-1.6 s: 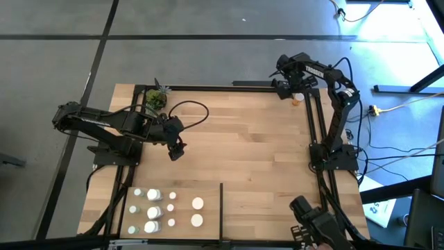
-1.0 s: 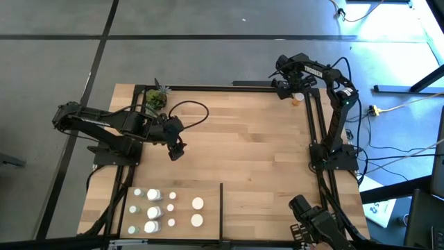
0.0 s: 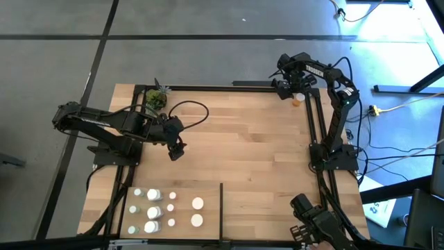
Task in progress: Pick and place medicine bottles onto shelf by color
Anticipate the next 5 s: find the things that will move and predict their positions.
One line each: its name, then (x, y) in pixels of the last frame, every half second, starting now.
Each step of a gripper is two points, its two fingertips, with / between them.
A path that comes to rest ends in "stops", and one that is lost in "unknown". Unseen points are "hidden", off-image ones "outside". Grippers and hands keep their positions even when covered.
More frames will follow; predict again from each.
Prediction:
robot's right gripper: (293, 99)/(302, 94) (295, 98)/(304, 92) (294, 99)/(303, 94) (296, 101)/(303, 95) (297, 102)/(305, 96) (296, 101)/(304, 95) (297, 102)/(305, 96) (296, 101)/(304, 95) (298, 102)/(305, 96) stops

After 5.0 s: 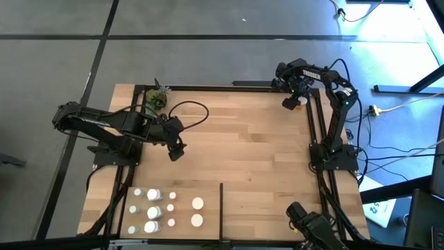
amber bottle with white cap: (301, 103) (284, 105) (265, 110) (244, 123) (238, 129) (233, 135) stops
robot's left gripper: (180, 132)/(186, 145) (180, 132)/(186, 145) (180, 132)/(186, 145) (180, 132)/(186, 145) (178, 132)/(185, 145) (178, 133)/(184, 147) (178, 133)/(184, 147) (178, 133)/(184, 147) (180, 133)/(186, 146) (196, 131)/(200, 146) (212, 136)/(213, 152)
robot's right gripper: (299, 105)/(304, 99) (291, 110)/(295, 103) (264, 114)/(267, 106) (237, 123)/(239, 114) (233, 137)/(234, 128) (234, 140)/(234, 131) (233, 141)/(233, 130) (230, 136)/(231, 124) (236, 126)/(236, 112) (243, 123)/(244, 109) (250, 120)/(252, 105)

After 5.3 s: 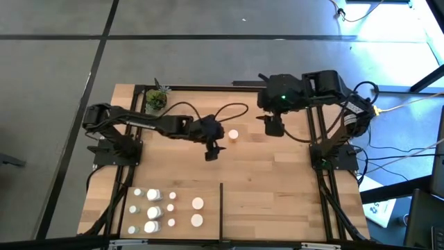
robot's left gripper: (224, 134)/(225, 149) (229, 127)/(230, 140) (229, 126)/(231, 139) (230, 126)/(232, 139) (230, 126)/(232, 139) (232, 126)/(234, 138) (235, 127)/(236, 139) (235, 127)/(236, 139) (234, 128)/(236, 138) stops

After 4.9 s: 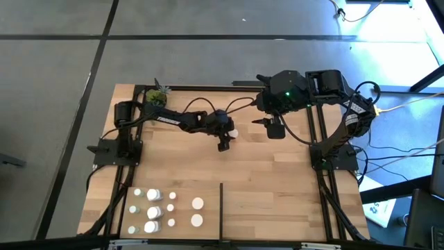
amber bottle with white cap: (233, 135) (228, 138) (222, 142) (213, 152) (206, 168) (201, 180) (199, 186) (200, 190) stops
robot's left gripper: (234, 131)/(235, 138) (229, 131)/(230, 139) (223, 135)/(224, 144) (215, 146)/(217, 155) (207, 163)/(209, 172) (199, 176)/(201, 186) (198, 182)/(200, 192) (199, 187)/(201, 197) stops
robot's right gripper: (252, 123)/(251, 106) (252, 122)/(251, 106) (252, 122)/(251, 106) (251, 122)/(250, 105) (258, 145)/(249, 130) stops

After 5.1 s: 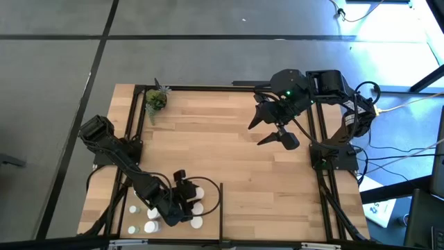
robot's left gripper: (199, 189)/(200, 199) (199, 188)/(200, 198) (198, 188)/(200, 198) (198, 187)/(200, 199) (197, 189)/(199, 201) (195, 181)/(197, 194) (182, 167)/(183, 173) (168, 158)/(168, 158) (156, 144)/(156, 144) (156, 143)/(156, 143) (153, 139)/(153, 139)
robot's right gripper: (258, 145)/(249, 130) (258, 145)/(249, 130) (258, 145)/(249, 130) (258, 145)/(249, 130) (258, 145)/(249, 130) (257, 145)/(249, 130) (257, 145)/(248, 130) (255, 144)/(246, 129) (250, 142)/(243, 127) (249, 142)/(242, 127) (254, 131)/(253, 129)

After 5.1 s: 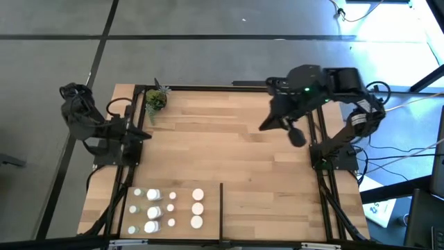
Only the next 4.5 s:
robot's left gripper: (153, 139)/(153, 139) (148, 145)/(147, 145) (145, 148)/(145, 148) (148, 153)/(148, 153) (153, 161)/(153, 161) (159, 167)/(159, 167) (162, 171)/(162, 171) (162, 171)/(162, 171) (164, 167)/(164, 167) (164, 166)/(164, 168)
robot's right gripper: (259, 131)/(258, 130) (292, 129)/(291, 128) (304, 128)/(304, 128) (305, 136)/(305, 136) (309, 145)/(309, 145) (303, 153)/(303, 152) (300, 156)/(300, 156) (288, 163)/(288, 162) stops

